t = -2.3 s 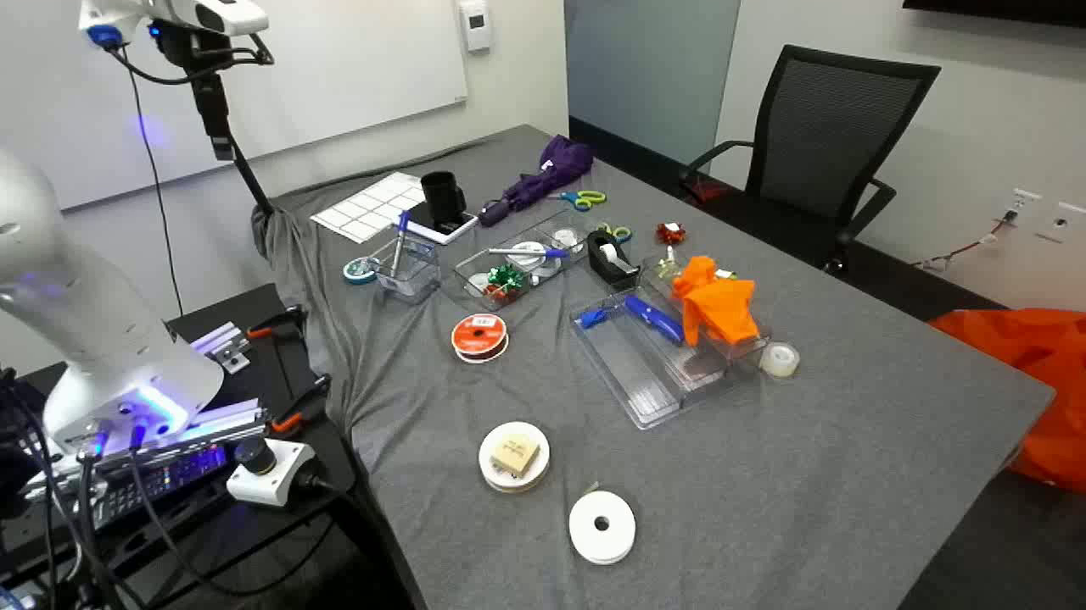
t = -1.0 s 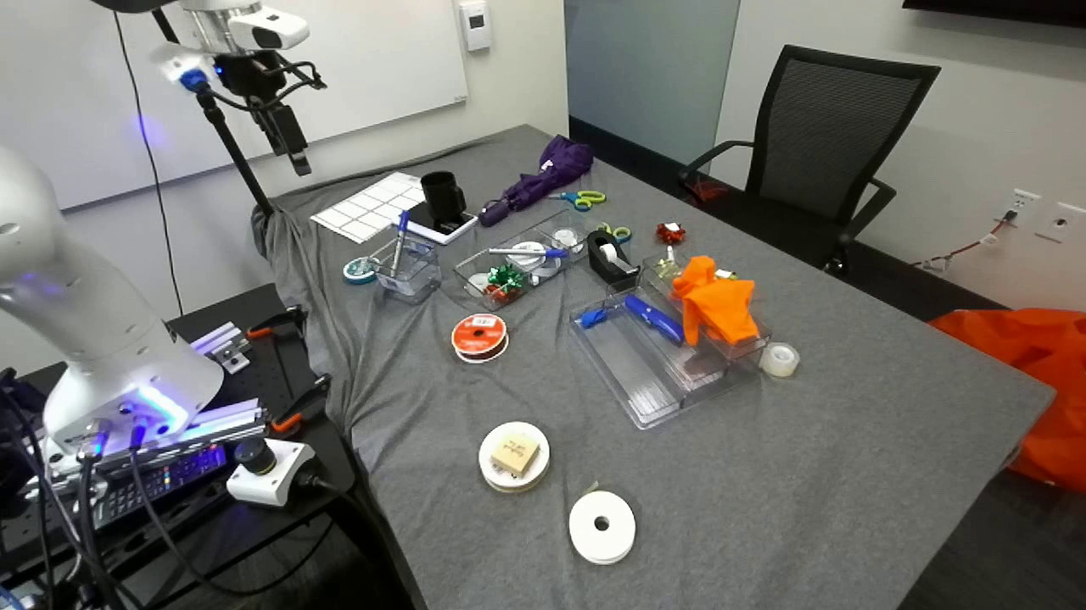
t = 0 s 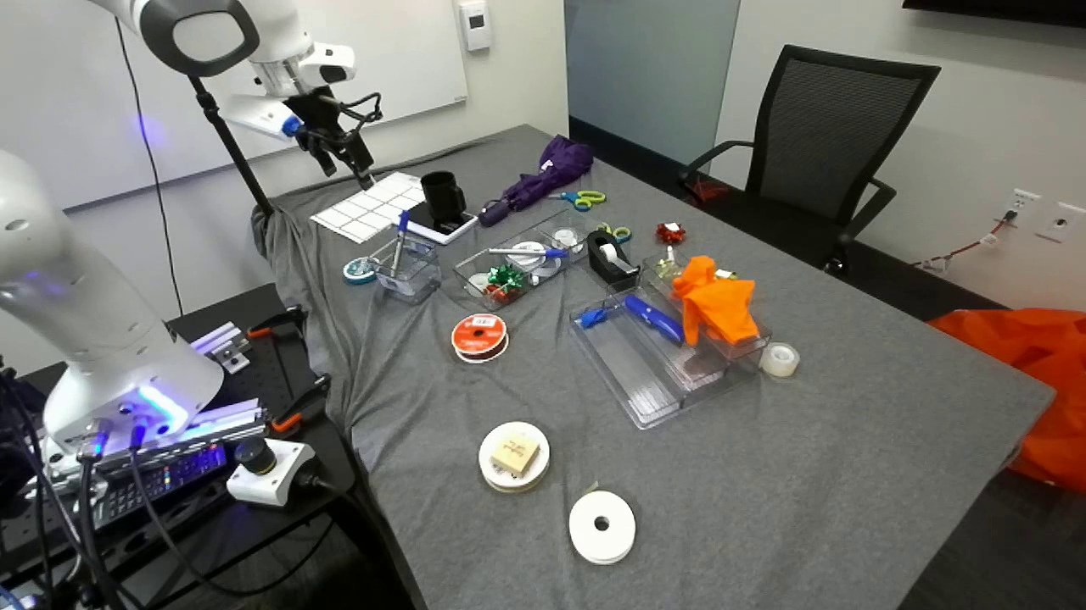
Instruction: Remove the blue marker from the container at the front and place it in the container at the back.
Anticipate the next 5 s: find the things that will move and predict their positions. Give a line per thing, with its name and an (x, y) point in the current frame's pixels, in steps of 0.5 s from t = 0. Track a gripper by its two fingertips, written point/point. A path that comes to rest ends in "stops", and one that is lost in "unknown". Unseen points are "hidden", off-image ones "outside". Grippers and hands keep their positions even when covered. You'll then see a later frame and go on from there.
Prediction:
blue-capped marker: (399, 244) (399, 244) (399, 244) (399, 244) (399, 244) (400, 244) (405, 241) (400, 215) (395, 190) (444, 169) (483, 154)
gripper: (368, 184)/(334, 173) (378, 196)/(344, 186) (397, 208)/(363, 200) (411, 219)/(377, 214) (422, 227)/(388, 224) (421, 234)/(403, 232) (418, 233)/(411, 232) (413, 211)/(406, 210) (412, 167)/(405, 165) (461, 142)/(456, 138) (498, 125)/(493, 122)

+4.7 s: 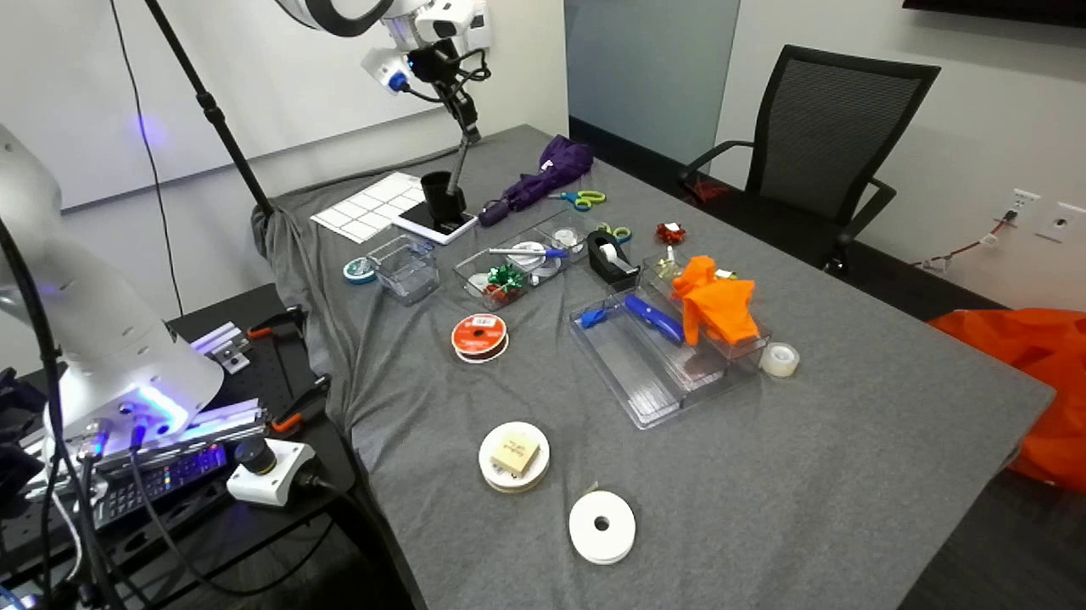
blue-capped marker: (460, 163) (493, 152) (511, 175) (511, 189) (520, 197) (535, 204) (535, 216) (531, 229) (529, 241) (539, 247) (549, 253)
gripper: (475, 138)/(471, 135) (506, 124)/(501, 121) (519, 143)/(513, 143) (517, 164)/(510, 165) (520, 164)/(513, 165) (537, 173)/(531, 176) (537, 195)/(530, 197) (532, 203)/(527, 205) (535, 217)/(529, 218) (540, 223)/(530, 226) (549, 217)/(524, 226)

